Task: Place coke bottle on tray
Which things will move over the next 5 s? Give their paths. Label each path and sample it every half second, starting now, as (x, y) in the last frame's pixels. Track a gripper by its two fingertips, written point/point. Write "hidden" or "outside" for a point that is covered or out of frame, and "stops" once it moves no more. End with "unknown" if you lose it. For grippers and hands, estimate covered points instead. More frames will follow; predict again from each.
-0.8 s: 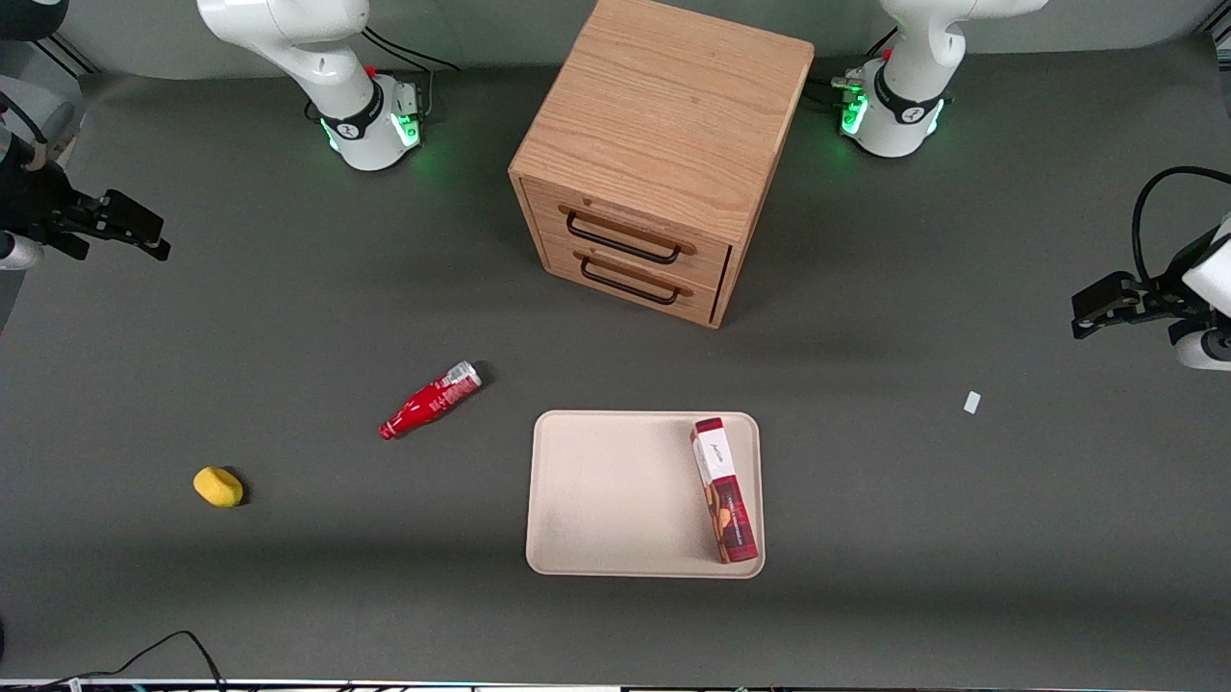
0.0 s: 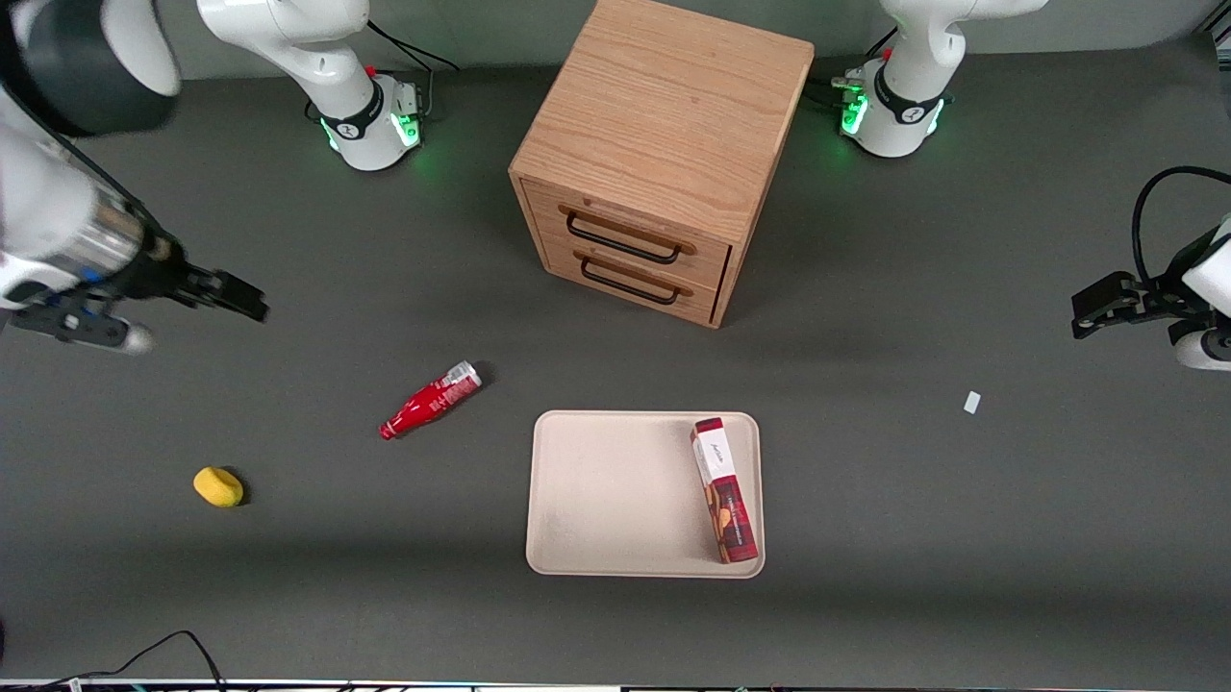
red coke bottle: (433, 398) (433, 398) (433, 398) (433, 398) (433, 399) (430, 409) (437, 436) (494, 476) (566, 483) stops
gripper: (200, 301)/(262, 314) (351, 342)/(390, 382) (404, 370)/(430, 412) (426, 381)/(448, 422) (434, 392)/(447, 415) (434, 395)/(447, 419) (407, 426)/(430, 447) (483, 469)/(516, 479) (551, 479)/(583, 477) (556, 489)/(586, 487) (535, 498)/(586, 496)

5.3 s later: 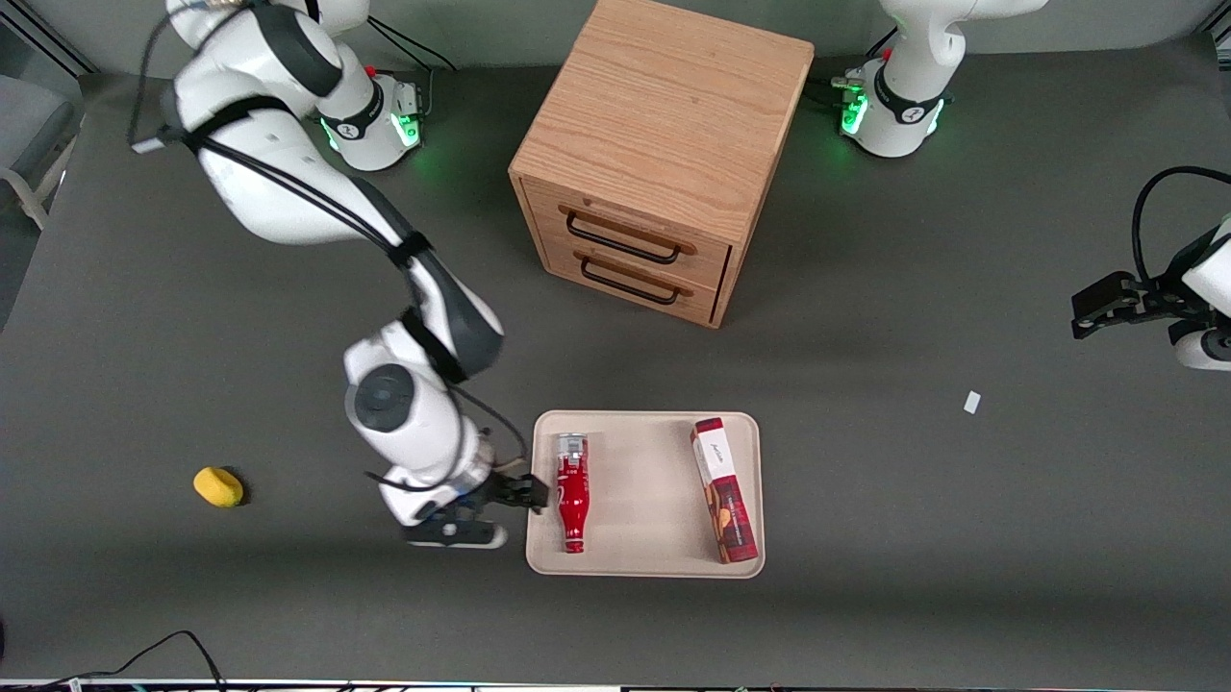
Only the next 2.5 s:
gripper: (481, 507)/(536, 509) (286, 442)/(348, 447) (149, 329)/(219, 334) (111, 289)/(184, 293) (116, 287)/(188, 292) (123, 287)/(196, 291)

